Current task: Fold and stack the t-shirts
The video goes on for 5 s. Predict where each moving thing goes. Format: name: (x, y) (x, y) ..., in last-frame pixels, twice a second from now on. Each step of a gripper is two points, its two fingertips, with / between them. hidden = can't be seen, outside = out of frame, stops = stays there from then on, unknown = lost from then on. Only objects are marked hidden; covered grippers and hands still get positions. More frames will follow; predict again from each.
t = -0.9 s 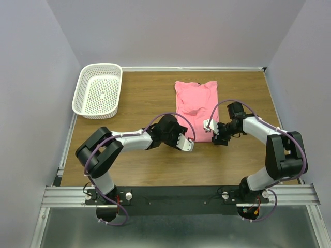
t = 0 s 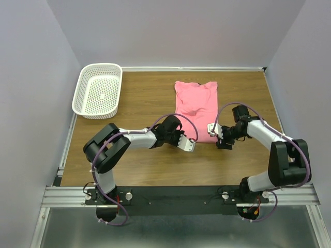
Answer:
pink t-shirt: (197, 112) (198, 113) (199, 115) (200, 115) (201, 105) (202, 95) stops
robot's left gripper: (178, 136)/(178, 136) (178, 137)/(178, 137) (180, 143)/(180, 143) (183, 119)/(183, 119) (182, 95)/(182, 95) (191, 72)/(191, 72) (194, 70)/(194, 70) (195, 72)/(195, 72) (196, 67)/(197, 73) (178, 52)/(189, 65) (164, 68)/(178, 76)
robot's right gripper: (218, 148)/(217, 137) (213, 144)/(212, 137) (219, 146)/(219, 146) (215, 120)/(215, 120) (216, 101)/(216, 101) (220, 87)/(220, 87) (223, 88)/(223, 88) (224, 90)/(224, 90) (225, 90)/(226, 90) (224, 90)/(232, 86) (213, 99)/(222, 99)

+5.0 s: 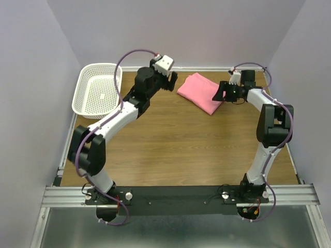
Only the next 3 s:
pink t-shirt: (202, 93) (212, 95) (223, 97) (234, 98) (241, 99) stops
robot's left gripper: (164, 68)/(178, 76) (139, 88)/(155, 96) (123, 105)/(140, 113) (126, 110)/(142, 118) (126, 110)/(142, 118) (113, 108)/(132, 111) (104, 109)/(124, 109)
robot's right gripper: (213, 99)/(222, 100) (214, 103)/(221, 108) (225, 105)/(225, 105) (259, 102)/(263, 103) (251, 100)/(265, 94) (240, 95)/(257, 91) (249, 102)/(268, 105)

